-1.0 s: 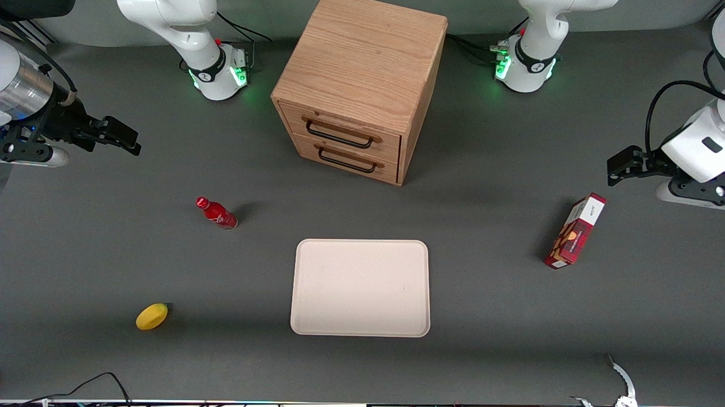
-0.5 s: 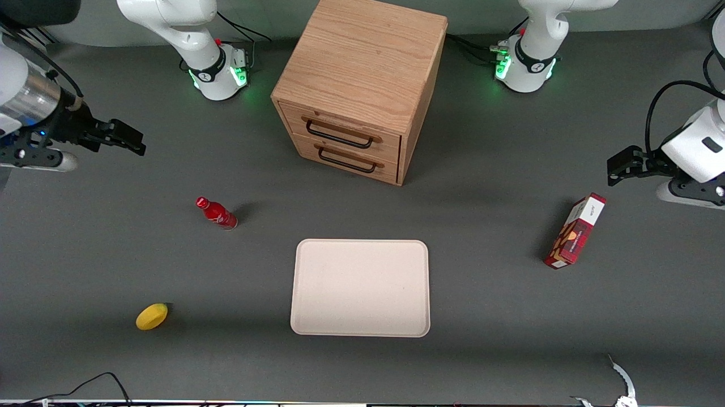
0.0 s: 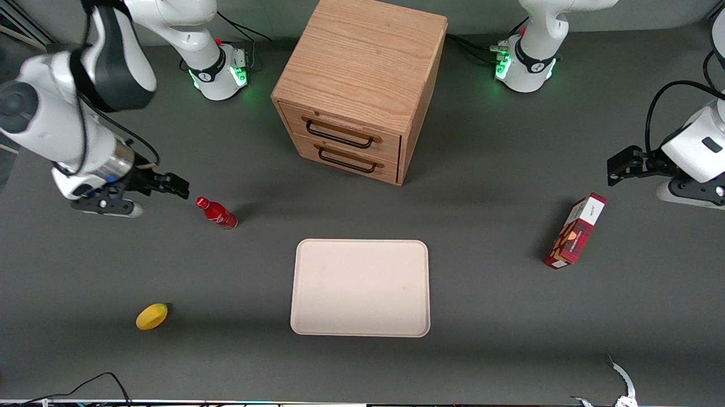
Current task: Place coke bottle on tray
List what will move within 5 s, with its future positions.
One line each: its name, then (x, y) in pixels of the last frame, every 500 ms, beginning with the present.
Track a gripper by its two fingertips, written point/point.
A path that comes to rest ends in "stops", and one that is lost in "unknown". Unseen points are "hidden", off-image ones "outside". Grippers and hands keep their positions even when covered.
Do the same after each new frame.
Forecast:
red coke bottle: (217, 214) (217, 214) (218, 214) (223, 215) (202, 206) (195, 197) (259, 275) (288, 307) (296, 309) (304, 312) (307, 313)
gripper: (151, 192)/(186, 195) (186, 206)/(216, 209) (194, 205)/(216, 208) (205, 207)/(215, 208) (177, 196)/(189, 197) (168, 186)/(183, 187) (242, 273)/(254, 276) (278, 304)/(288, 309) (287, 302)/(297, 307) (279, 297)/(305, 310) (235, 235)/(274, 249)

